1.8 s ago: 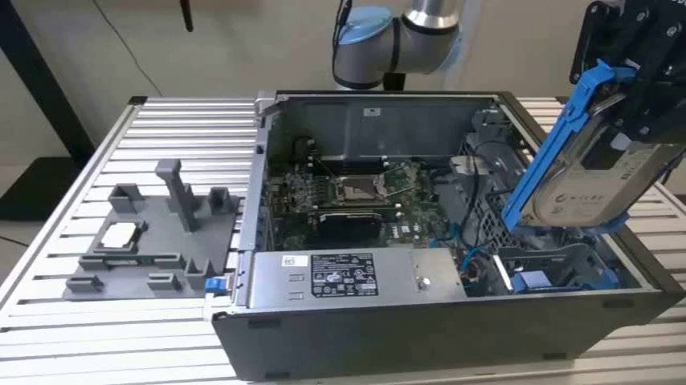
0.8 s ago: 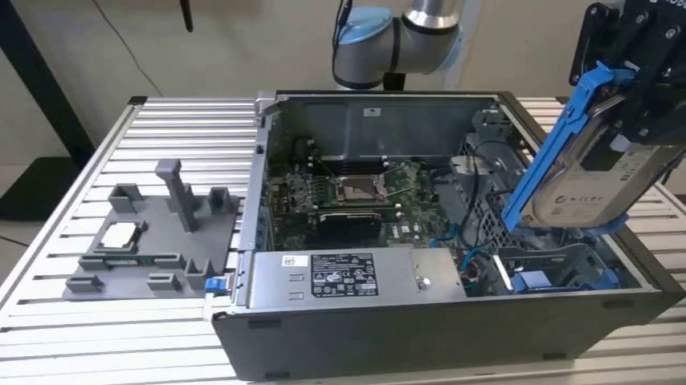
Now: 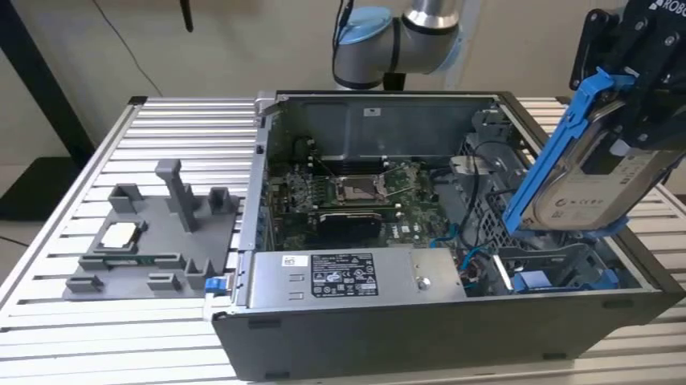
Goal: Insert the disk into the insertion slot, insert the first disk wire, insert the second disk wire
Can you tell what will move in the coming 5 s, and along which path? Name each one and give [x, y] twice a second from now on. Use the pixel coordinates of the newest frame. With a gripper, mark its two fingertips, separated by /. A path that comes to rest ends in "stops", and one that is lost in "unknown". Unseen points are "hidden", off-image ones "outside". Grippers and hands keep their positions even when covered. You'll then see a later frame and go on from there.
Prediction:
hard disk in blue caddy: [606, 164] [605, 166] [604, 167] [604, 169] [603, 171] [603, 173] [601, 175] [600, 177] [599, 180] [598, 183] [596, 186]
gripper: [577, 152]/[593, 170] [576, 154]/[592, 172] [575, 156]/[591, 173] [575, 157]/[590, 175] [574, 159]/[590, 177] [573, 161]/[589, 178] [573, 163]/[588, 180] [572, 165]/[587, 183] [570, 169]/[585, 187] [569, 173]/[584, 190] [568, 176]/[583, 193]

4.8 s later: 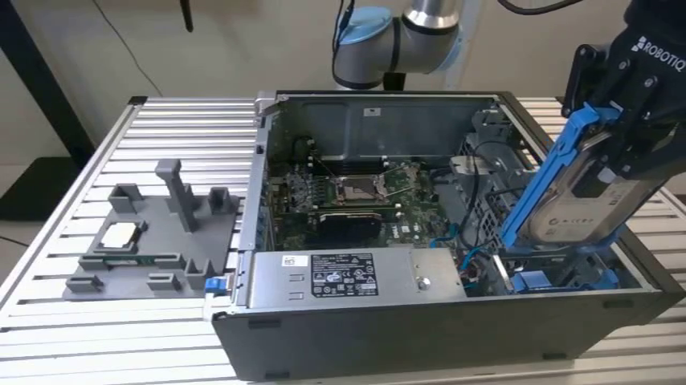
hard disk in blue caddy: [597, 185] [596, 188] [595, 191] [594, 193] [594, 194] [594, 196] [593, 198] [592, 199] [591, 201] stops
gripper: [569, 174]/[583, 192] [568, 177]/[582, 195] [570, 181]/[584, 199] [570, 183]/[584, 201] [569, 184]/[583, 202] [568, 185]/[583, 203] [568, 186]/[582, 204] [567, 187]/[581, 204] [566, 189]/[580, 207] stops

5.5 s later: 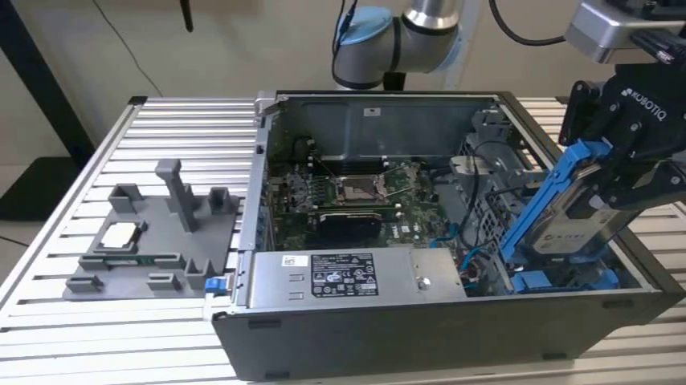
hard disk in blue caddy: [590, 209] [588, 211] [587, 213] [587, 213] [587, 213] [587, 213] [587, 213] [586, 215] [584, 218] [580, 224] [577, 230]
gripper: [564, 196]/[577, 214] [564, 200]/[576, 218] [564, 201]/[577, 219] [565, 200]/[578, 218] [565, 200]/[578, 218] [565, 200]/[578, 218] [565, 200]/[578, 218] [564, 202]/[577, 220] [562, 206]/[574, 224] [558, 212]/[570, 230] [554, 217]/[566, 235]

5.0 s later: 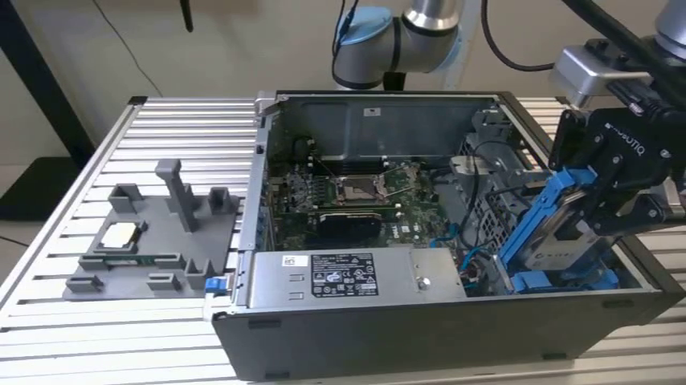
hard disk in blue caddy: [577, 230] [573, 236] [571, 238] [571, 238] [552, 269] [540, 287] stops
gripper: [554, 217]/[566, 235] [551, 222]/[562, 240] [549, 225]/[560, 243] [549, 225]/[560, 243] [547, 218]/[565, 247] [549, 215]/[567, 244] [549, 211]/[568, 240] [549, 207]/[568, 236] [549, 201]/[569, 229] [549, 195]/[569, 224] [547, 191]/[565, 219]

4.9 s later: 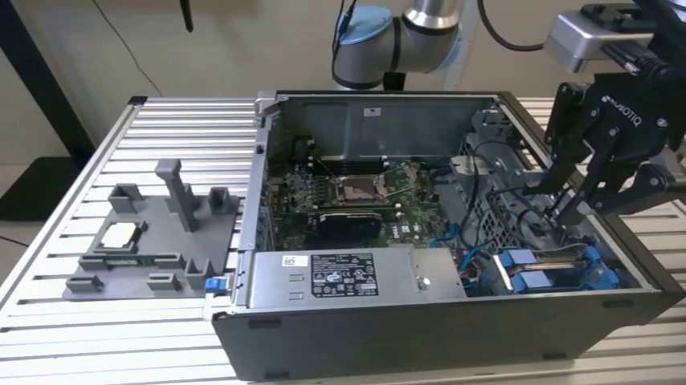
gripper: [547, 192]/[566, 220] [544, 188]/[562, 215] [540, 183]/[558, 209] [539, 181]/[556, 207] [536, 180]/[553, 205] [532, 180]/[549, 205] [530, 179]/[546, 204] [528, 179]/[543, 204] [528, 179]/[542, 202] [530, 182]/[538, 196] [530, 182]/[537, 194]

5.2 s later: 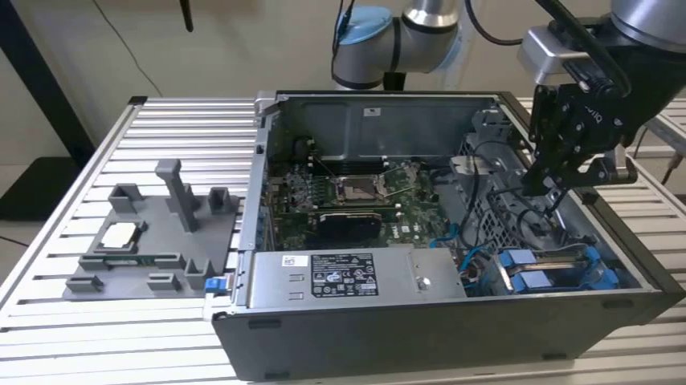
gripper: [531, 184]/[535, 192] [531, 185]/[535, 192] [531, 185]/[535, 192] [532, 185]/[536, 192] [536, 186]/[540, 193] [540, 187]/[543, 194] [542, 188]/[545, 195] [543, 190]/[547, 197] [545, 192]/[549, 199] [547, 195]/[551, 201] [548, 197]/[552, 204]

